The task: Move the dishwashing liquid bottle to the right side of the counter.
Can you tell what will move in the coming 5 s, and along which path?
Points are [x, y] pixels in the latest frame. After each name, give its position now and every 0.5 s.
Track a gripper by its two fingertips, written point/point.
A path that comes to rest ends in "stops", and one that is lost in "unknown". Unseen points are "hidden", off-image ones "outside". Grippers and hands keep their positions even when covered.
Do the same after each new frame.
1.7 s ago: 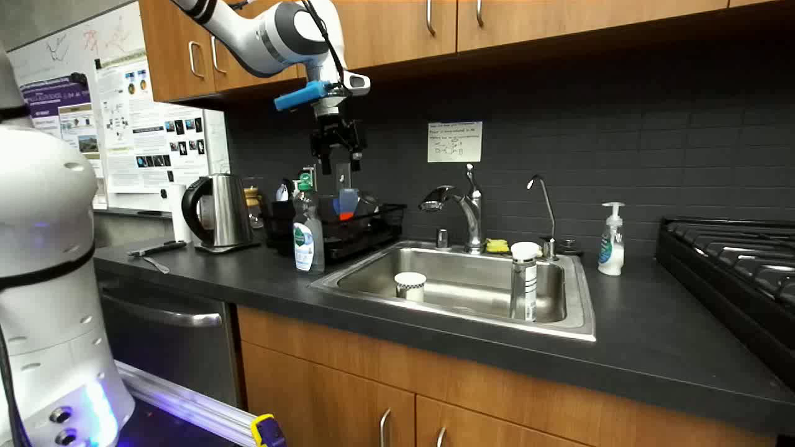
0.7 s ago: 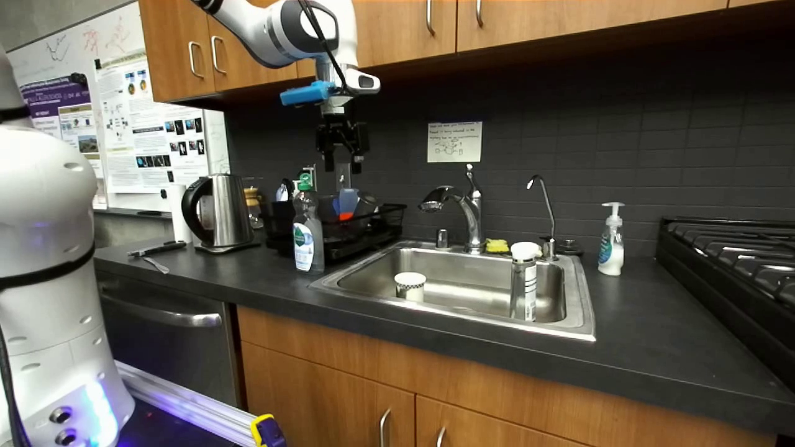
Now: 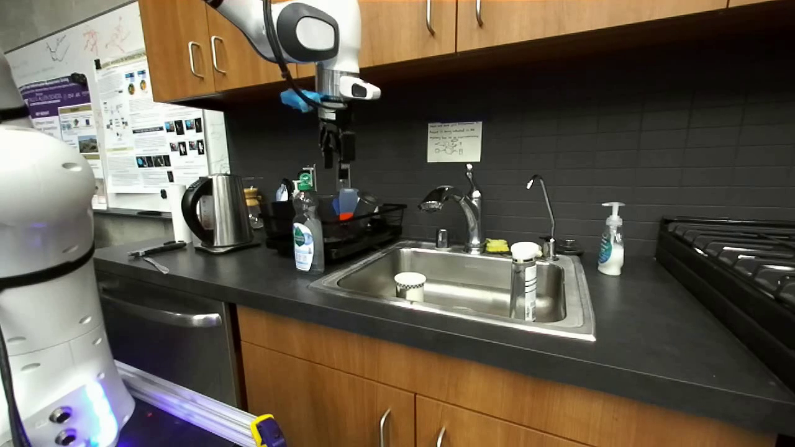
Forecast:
clear dish soap bottle with green cap: [308, 228] [308, 228] [308, 228] [308, 228] [308, 228] [308, 228] [309, 227] [309, 227] [314, 228] [322, 215] [334, 206]
black robot gripper: [328, 169]/[344, 179] [318, 179]/[330, 190] [307, 190]/[316, 201] [301, 198]/[310, 207] [298, 202]/[308, 210] [296, 205]/[305, 213] [299, 208]/[304, 213] [300, 207]/[304, 212] [302, 205]/[304, 210] [310, 192]/[308, 197] [323, 181]/[320, 186]

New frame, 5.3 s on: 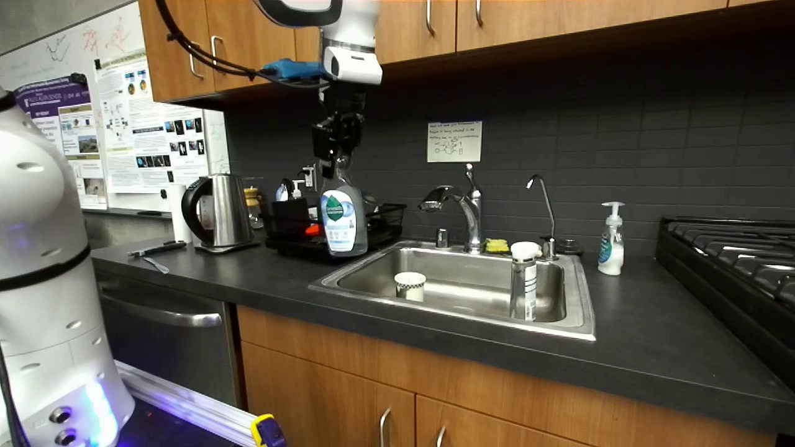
clear dish soap bottle with green cap: [343, 201] [360, 193] [391, 178] [430, 165] [473, 159] [529, 165] [561, 169] [578, 183] [598, 194] [613, 202] [619, 232]
black robot gripper: [332, 173]/[328, 178] [348, 166]/[344, 171] [380, 149]/[377, 153] [419, 134]/[418, 137] [465, 126]/[467, 128] [525, 129]/[531, 130] [560, 133]/[568, 136] [577, 148]/[588, 150] [596, 154]/[609, 158] [610, 162]/[624, 167] [611, 175]/[632, 180]

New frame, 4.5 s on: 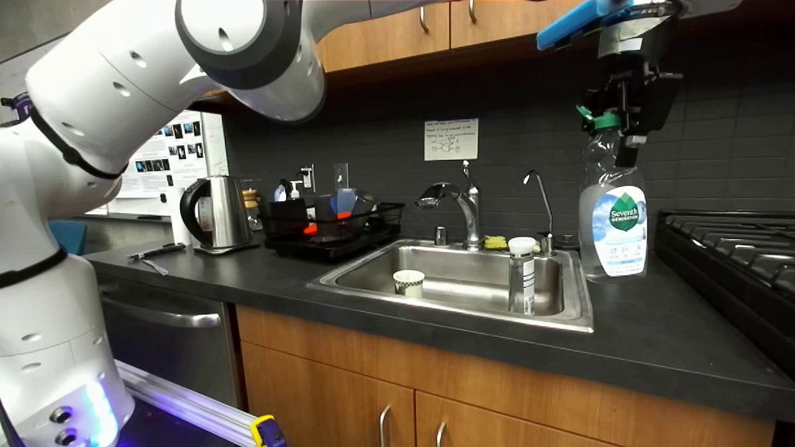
clear dish soap bottle with green cap: [614, 202] [620, 234] [625, 260] stops
black robot gripper: [611, 163]/[625, 168] [611, 176]/[633, 181] [611, 186]/[641, 191] [618, 178]/[649, 182] [611, 161]/[644, 163] [592, 136]/[625, 135] [573, 112]/[607, 108] [557, 97]/[591, 92] [544, 89]/[576, 84] [537, 84]/[571, 79] [530, 79]/[565, 74]

